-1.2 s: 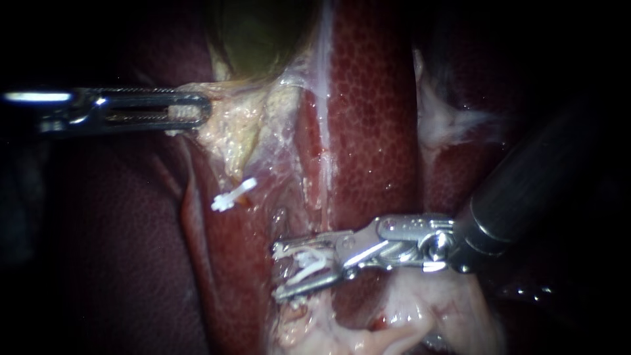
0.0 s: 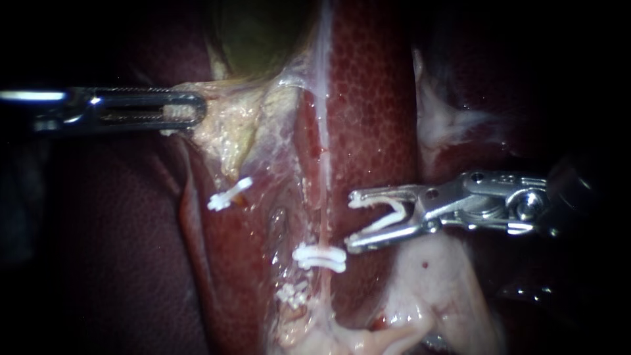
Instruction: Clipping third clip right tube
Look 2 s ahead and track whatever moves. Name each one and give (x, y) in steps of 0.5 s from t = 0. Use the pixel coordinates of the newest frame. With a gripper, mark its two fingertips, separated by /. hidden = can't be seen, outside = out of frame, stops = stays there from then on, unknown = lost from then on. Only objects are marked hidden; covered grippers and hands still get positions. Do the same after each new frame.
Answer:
white surgical clip: (380, 216) (356, 223) (335, 227) (319, 226) (309, 227)
right gripper: (352, 198)/(347, 246) (334, 207)/(325, 249) (317, 212)/(304, 250) (300, 211)/(290, 246) (289, 213)/(278, 249)

